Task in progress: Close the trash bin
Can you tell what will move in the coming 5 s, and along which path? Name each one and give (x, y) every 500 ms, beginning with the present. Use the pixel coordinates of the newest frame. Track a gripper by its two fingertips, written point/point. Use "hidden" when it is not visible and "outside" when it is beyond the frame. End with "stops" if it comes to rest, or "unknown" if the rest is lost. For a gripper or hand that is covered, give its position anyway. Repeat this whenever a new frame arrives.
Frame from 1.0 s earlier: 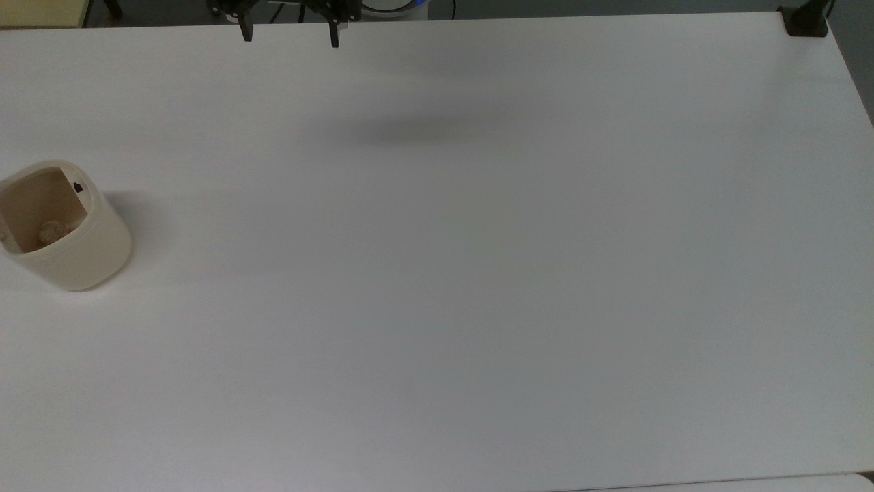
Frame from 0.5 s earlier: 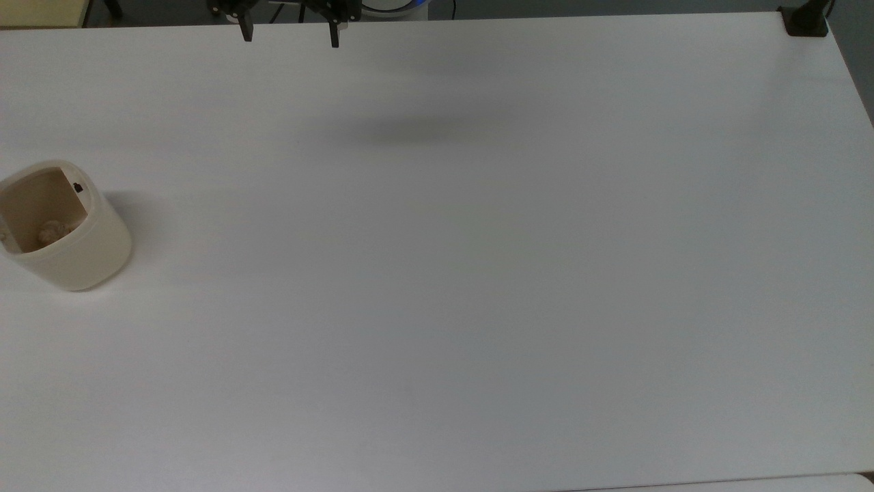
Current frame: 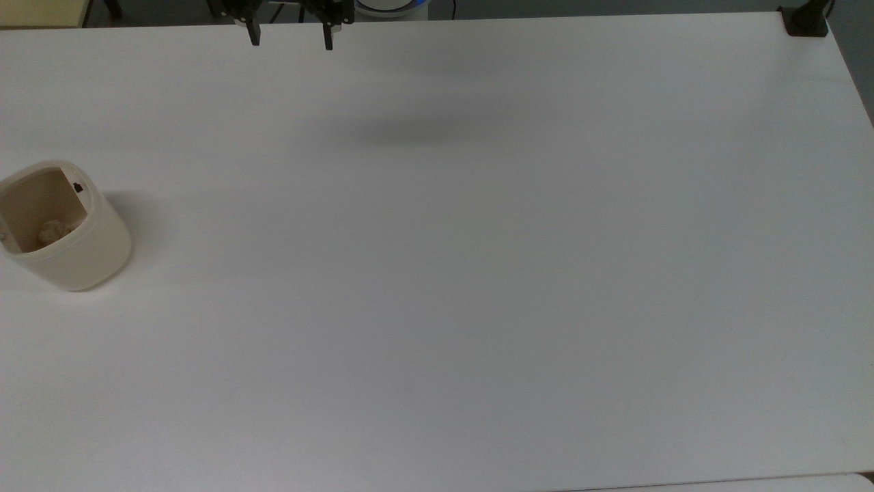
cream trash bin lid: hidden hidden hidden hidden hidden hidden hidden hidden hidden (8, 212) (29, 209)
gripper: (261, 45)/(328, 47) (295, 52)/(298, 52) (292, 55)/(292, 55) (235, 79)/(236, 80) (105, 83)/(106, 83) (16, 106)/(16, 106) outside outside outside outside (50, 208)/(51, 208)

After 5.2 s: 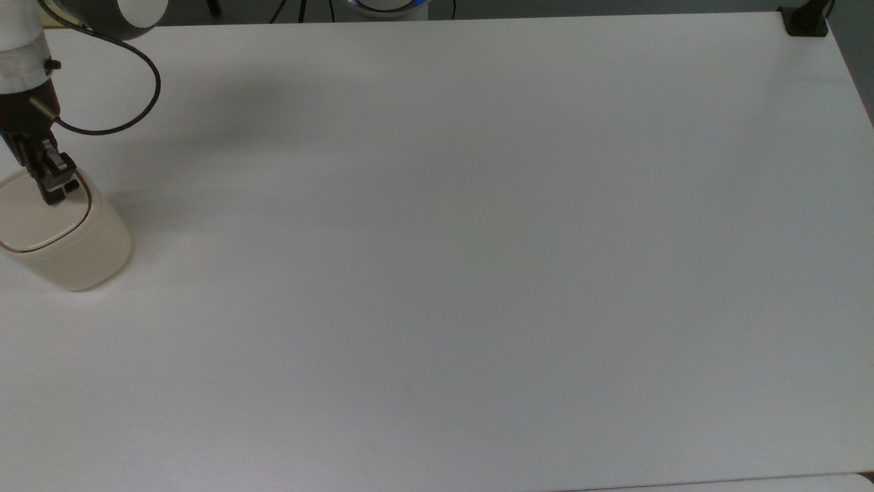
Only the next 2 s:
gripper: (64, 212)/(64, 212) (66, 214)/(66, 214) (123, 179)/(124, 179) (272, 106)/(272, 106) (328, 92)/(329, 92)

